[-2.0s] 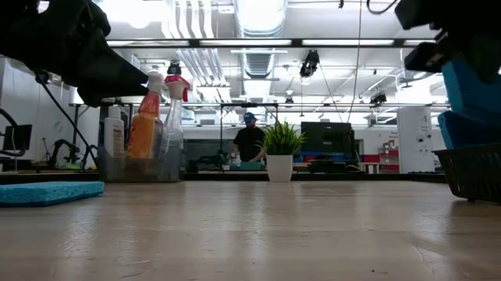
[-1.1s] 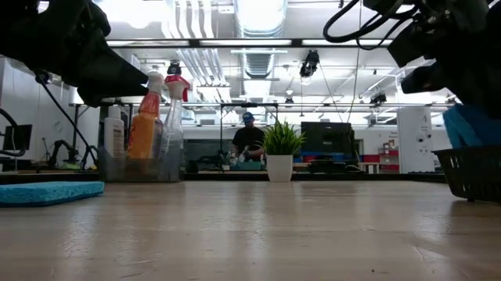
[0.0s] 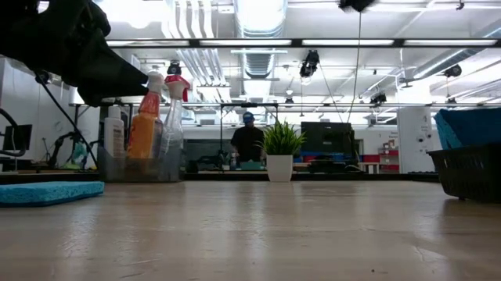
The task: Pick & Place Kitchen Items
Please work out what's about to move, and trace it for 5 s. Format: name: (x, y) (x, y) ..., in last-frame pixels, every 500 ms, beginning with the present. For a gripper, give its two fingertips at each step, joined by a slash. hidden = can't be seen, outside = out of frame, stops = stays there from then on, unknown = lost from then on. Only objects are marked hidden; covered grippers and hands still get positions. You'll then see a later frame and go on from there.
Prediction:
blue sponge: (44, 194) (44, 194) (44, 194) (44, 194) (44, 194) (44, 194) (61, 169) (79, 143) (97, 117) (171, 36) (209, 17)
robot's left gripper: (148, 91)/(148, 81) (136, 88)/(125, 74) (130, 66)/(99, 35) (106, 104)/(56, 69) (88, 152)/(49, 145) (83, 191)/(42, 201) (64, 193)/(38, 194) (53, 193)/(53, 193) (116, 132)/(116, 132) (172, 31)/(172, 31) (191, 30)/(191, 30)
robot's right gripper: (379, 5)/(346, 33) outside/(300, 18) (372, 11)/(326, 34) (402, 49)/(351, 64) (400, 48)/(350, 64) (400, 48)/(350, 64) (400, 48)/(350, 64) (402, 53)/(352, 68) outside/(315, 7) outside outside

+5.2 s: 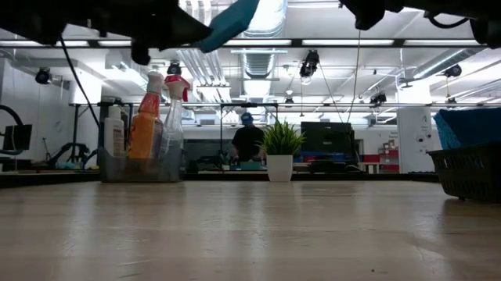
blue sponge: (231, 21) (295, 12) (307, 8) (319, 4) (351, 8) (392, 43) (446, 64) (464, 81) (481, 98) (490, 112) (488, 123)
robot's left gripper: (209, 33)/(209, 33) (269, 21)/(269, 21) (284, 18)/(284, 18) (289, 6)/(289, 6) outside (196, 28)/(196, 28) (197, 34)/(197, 34) stops
robot's right gripper: outside/(316, 0) (315, 7)/(317, 28) (314, 21)/(318, 38) (316, 36)/(316, 36) (333, 6)/(333, 6) (390, 67)/(390, 67) (442, 80)/(442, 80) (483, 81)/(483, 81) outside outside/(497, 126) outside/(479, 120)

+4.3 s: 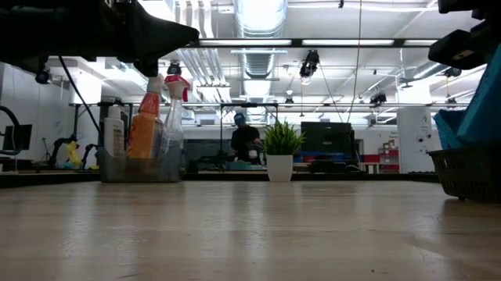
blue sponge: (491, 108) (489, 119) (487, 129) (485, 136) stops
robot's left gripper: (197, 36)/(197, 36) (197, 37)/(197, 37) (197, 37)/(197, 37) (196, 34)/(196, 34) (194, 49)/(194, 49) (198, 104)/(198, 104) (194, 100)/(194, 100) (200, 85)/(200, 84) (180, 61)/(180, 61) (146, 31)/(146, 31) (112, 30)/(112, 30)
robot's right gripper: outside outside/(483, 128) (484, 65)/(440, 80) outside outside outside outside/(404, 8) (419, 4)/(407, 18) (437, 18)/(412, 36) (438, 6)/(412, 27) (446, 18)/(414, 37)

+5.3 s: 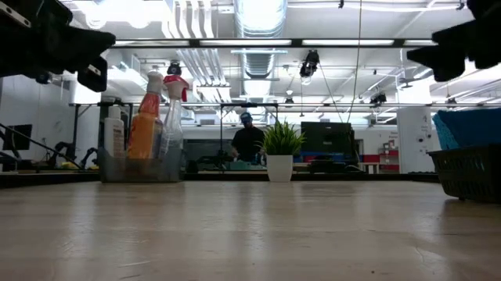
robot's left gripper: (113, 41)/(113, 41) (115, 45)/(115, 45) (115, 67)/(115, 67) (115, 73)/(115, 73) stops
robot's right gripper: (426, 55)/(406, 69) (430, 58)/(404, 70) (420, 78)/(398, 89) (419, 91)/(396, 99) (419, 96)/(396, 103) stops

